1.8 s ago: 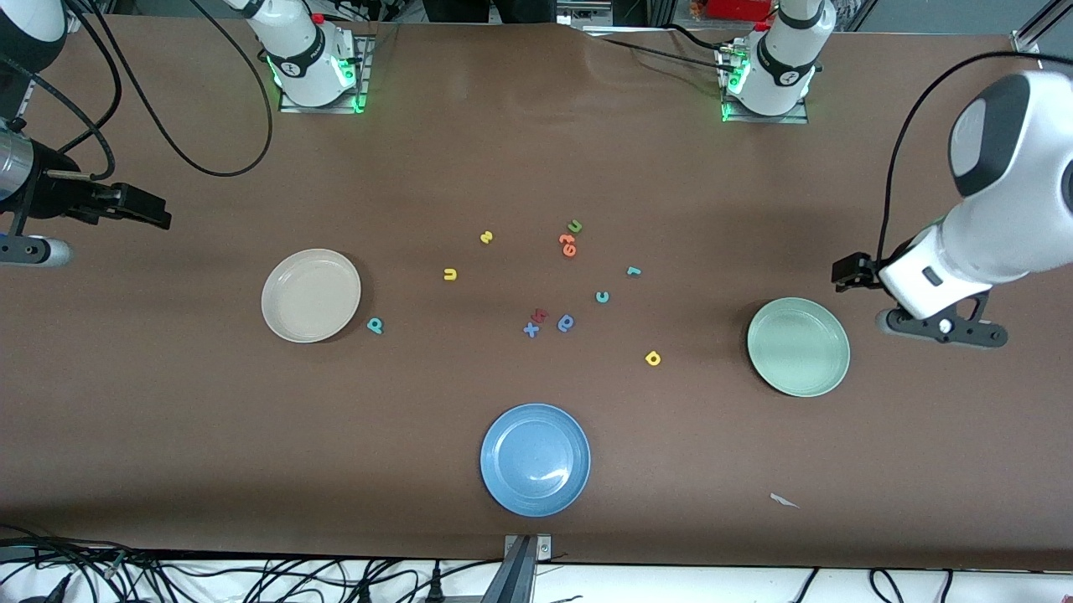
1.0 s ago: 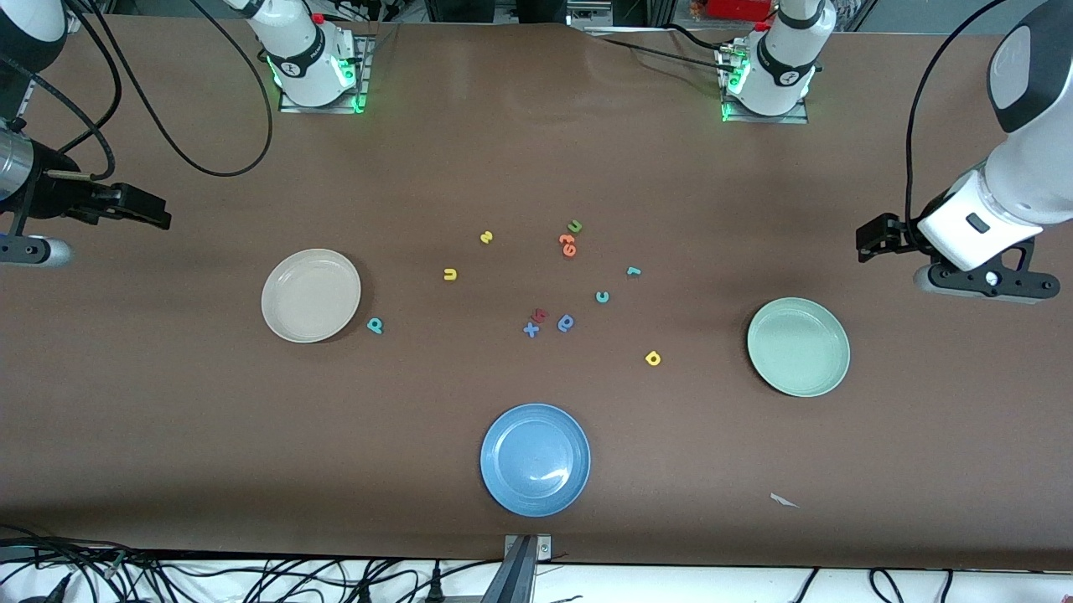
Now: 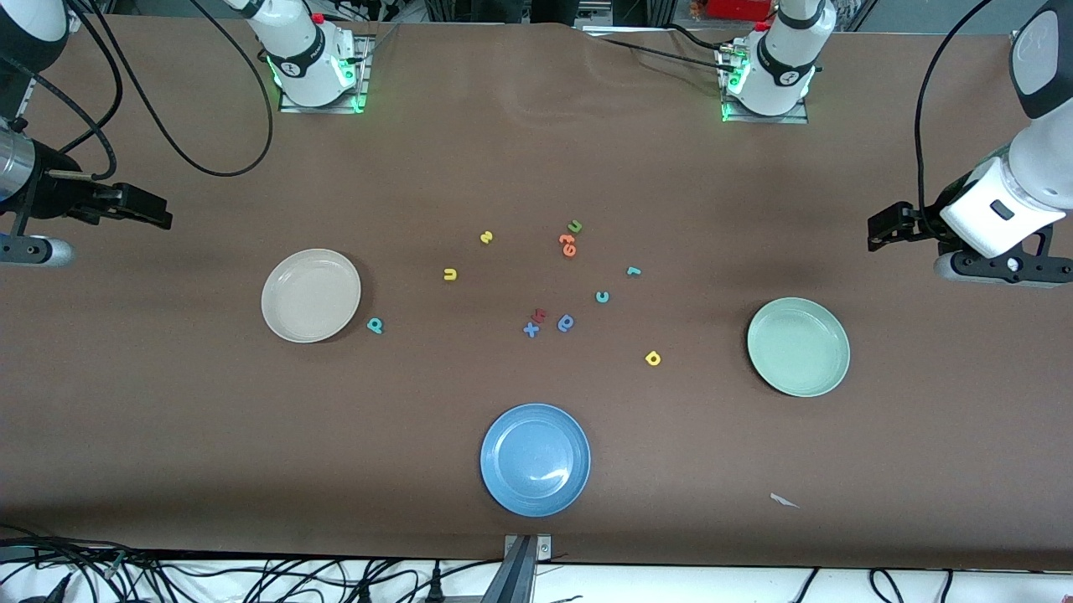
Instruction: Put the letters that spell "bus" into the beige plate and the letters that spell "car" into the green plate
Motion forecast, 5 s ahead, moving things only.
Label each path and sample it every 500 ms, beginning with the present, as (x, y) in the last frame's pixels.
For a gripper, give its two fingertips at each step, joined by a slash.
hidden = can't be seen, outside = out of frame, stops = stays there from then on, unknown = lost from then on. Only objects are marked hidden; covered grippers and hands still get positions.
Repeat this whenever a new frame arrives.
robot's left gripper: (871, 245)/(936, 250) (873, 245)/(939, 250) (874, 245)/(939, 250) (874, 245)/(939, 250) (874, 245)/(939, 250) (874, 245)/(939, 250) (874, 245)/(939, 250) (859, 249)/(923, 255) (711, 266)/(766, 274) (622, 270)/(671, 275) (591, 280)/(635, 277)
robot's right gripper: (103, 219)/(167, 223) (103, 219)/(168, 223) (105, 219)/(170, 223) (105, 219)/(170, 222) (107, 218)/(171, 221) (107, 218)/(171, 221) (107, 218)/(171, 221) (120, 223)/(183, 226) (153, 266)/(213, 268) (220, 324)/(272, 324) (272, 347)/(319, 344)

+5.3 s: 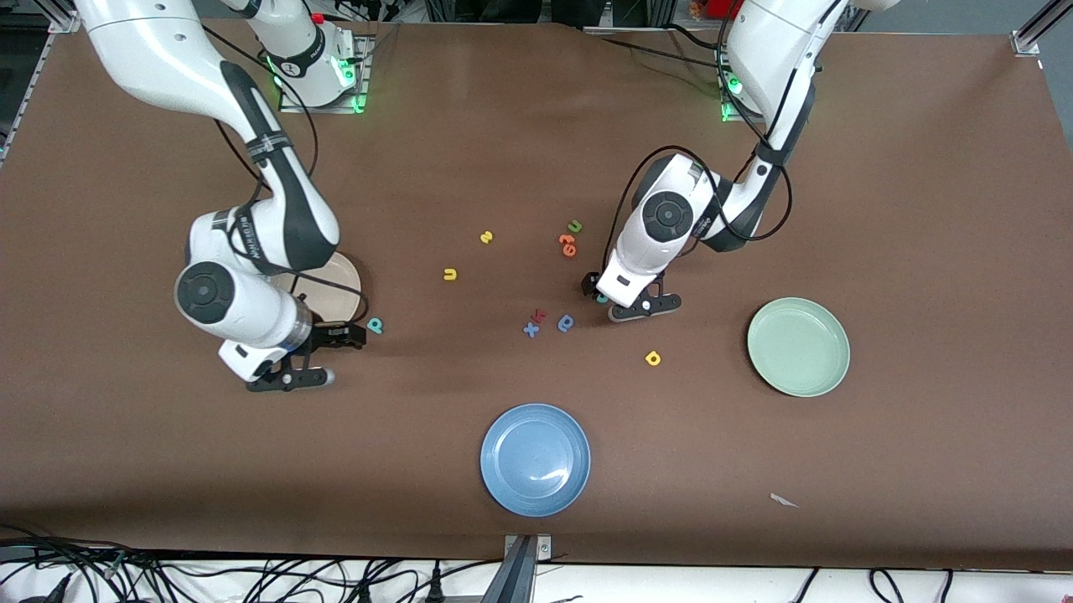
teal letter c: (602, 296) hidden hidden hidden hidden hidden hidden hidden hidden (791, 358) (791, 358)
robot's left gripper: (593, 292)/(633, 285) (583, 296)/(618, 287) (586, 301)/(613, 294) (590, 301)/(608, 296) (594, 300)/(606, 297) (642, 326)/(655, 323) (738, 352)/(751, 352) (787, 352)/(806, 358) (727, 343)/(772, 348) (666, 314)/(708, 308) (610, 272)/(648, 260)
robot's right gripper: (309, 350)/(356, 345) (355, 351)/(399, 347) (358, 337)/(400, 333) (361, 330)/(403, 326) (366, 328)/(402, 325) (367, 323)/(398, 320) (370, 320)/(393, 319) (373, 321)/(389, 319) (373, 323)/(389, 322) (372, 330)/(388, 328) (375, 333)/(387, 332)

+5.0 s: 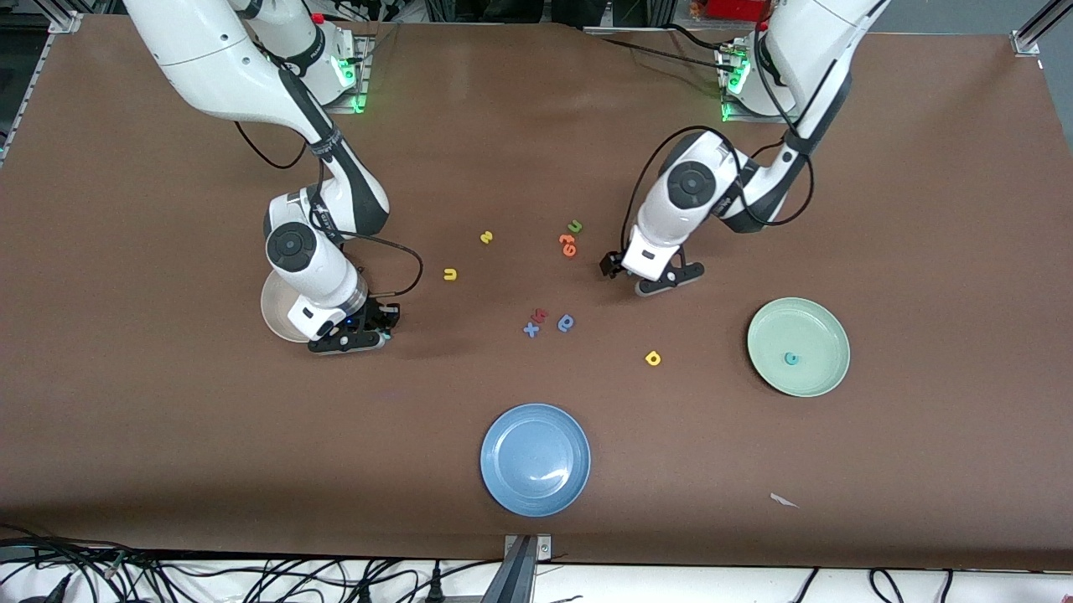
robot's left gripper: (612, 274)/(649, 262) (619, 281)/(652, 269) (621, 280)/(642, 272) (622, 279)/(641, 272) (620, 277)/(636, 270) (622, 276)/(634, 271) (626, 274)/(630, 273) (626, 275)/(630, 273) (626, 274)/(630, 273) (632, 274)/(636, 272) (664, 294)/(668, 292)
robot's right gripper: (374, 333)/(387, 331) (374, 334)/(386, 333) (343, 317)/(356, 315) (284, 301)/(297, 299) (279, 300)/(312, 294) (306, 296)/(350, 287) (379, 284)/(422, 279) (422, 271)/(463, 270) (436, 268)/(476, 267) (437, 271)/(473, 270) (446, 275)/(471, 274)

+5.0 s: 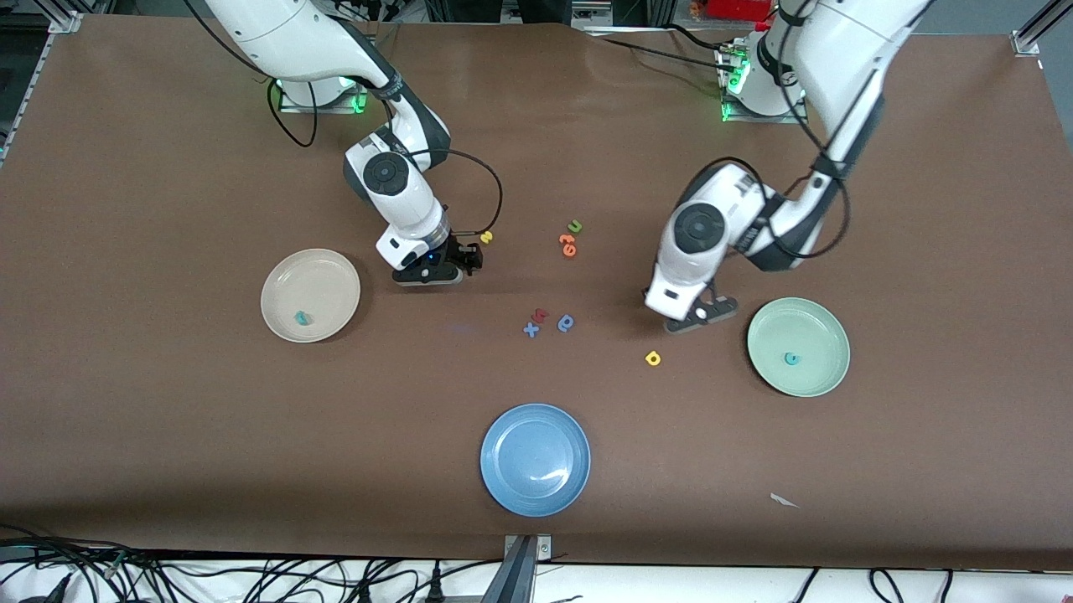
robot's left gripper: (671, 298)/(675, 297) (768, 346)/(773, 346) (785, 358)/(805, 359) (702, 355)/(747, 346) (639, 351)/(678, 332) (638, 364)/(671, 345) (644, 361)/(663, 349) (647, 359)/(657, 352) (665, 366)/(676, 359) (750, 363)/(764, 362) (782, 359)/(804, 362)
robot's right gripper: (445, 275)/(471, 274) (441, 279)/(466, 277) (441, 280)/(462, 279) (444, 281)/(458, 280) (443, 281)/(447, 281) (422, 282)/(426, 282) (333, 293)/(337, 293) (290, 296)/(296, 295) (287, 295)/(312, 292) (356, 279)/(389, 278) (432, 249)/(468, 251)

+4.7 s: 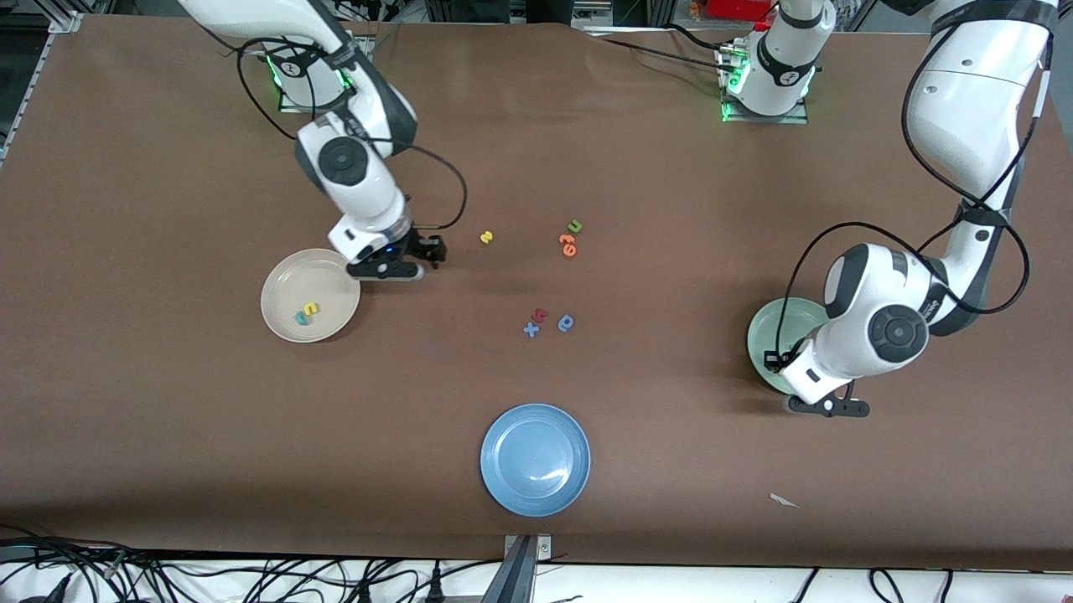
yellow letter s: (486, 236) (486, 236) hidden hidden hidden hidden hidden hidden hidden (339, 305) (339, 305)
robot's left gripper: (775, 367)/(789, 368) (784, 354)/(822, 359) (804, 339)/(855, 342) (836, 336)/(891, 338) (853, 305)/(914, 311) (887, 271)/(953, 276) (887, 263)/(954, 268) (882, 255)/(948, 261) stops
robot's right gripper: (397, 266)/(434, 266) (447, 240)/(482, 242) (466, 231)/(500, 233) (469, 237)/(496, 239) (474, 238)/(495, 239) (479, 239)/(490, 240) (474, 244)/(485, 245) (394, 268)/(406, 268) (309, 293)/(322, 291) (298, 287)/(337, 283) (279, 284)/(327, 280)

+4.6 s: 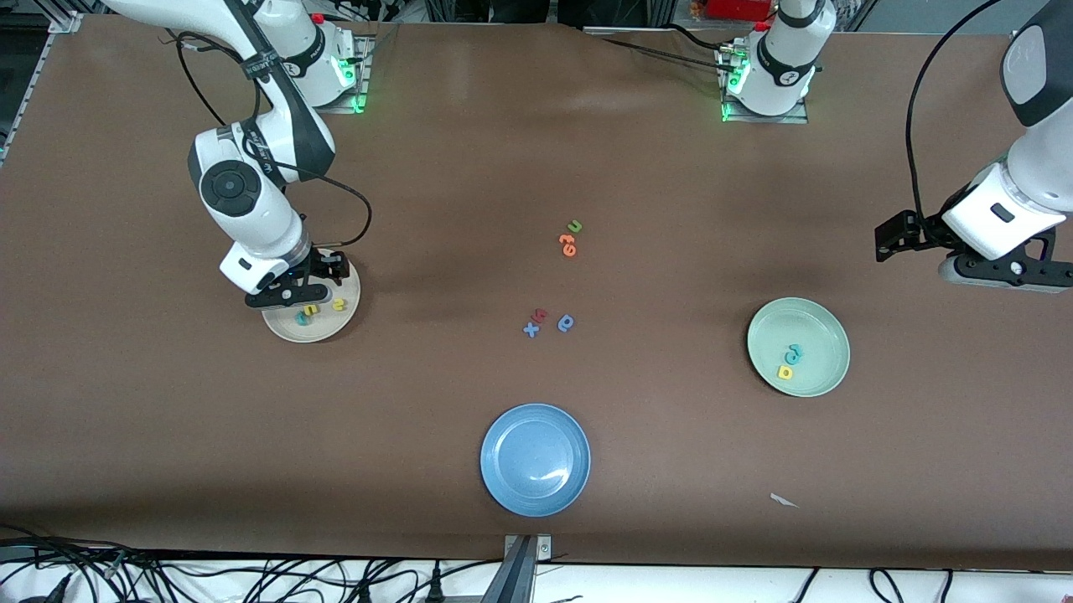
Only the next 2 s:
robot's right gripper: (297, 287)/(337, 283) (273, 282)/(322, 279) (238, 260)/(294, 257) (168, 237)/(228, 229) (151, 237)/(212, 226)

